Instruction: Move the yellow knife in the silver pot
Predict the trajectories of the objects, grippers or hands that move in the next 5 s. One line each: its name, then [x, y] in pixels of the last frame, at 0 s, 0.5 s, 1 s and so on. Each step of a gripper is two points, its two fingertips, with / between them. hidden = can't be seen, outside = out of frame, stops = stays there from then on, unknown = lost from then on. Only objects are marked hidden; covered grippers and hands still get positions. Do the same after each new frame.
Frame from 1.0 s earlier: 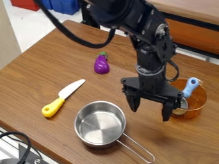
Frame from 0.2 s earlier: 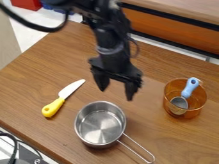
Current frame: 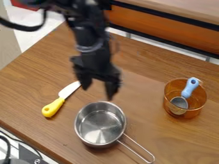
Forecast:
yellow-handled toy knife: [63, 98] [63, 98] [63, 98] [63, 98] [63, 98] [64, 98] [64, 98] [69, 89] [81, 90] [100, 106] [105, 113]
black robot gripper: [85, 89]/[110, 100] [46, 100]/[67, 109] [38, 101]/[57, 112] [40, 103]/[60, 113] [43, 105]/[63, 113] [52, 103]/[63, 109] [54, 102]/[63, 108] [59, 96]/[68, 101] [71, 99]/[82, 102] [90, 115]/[101, 119] [95, 122]/[107, 125]

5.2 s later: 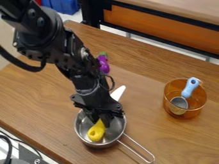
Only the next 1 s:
black robot gripper: [95, 123]/[107, 127] [93, 124]/[112, 130] [90, 110]/[116, 115]

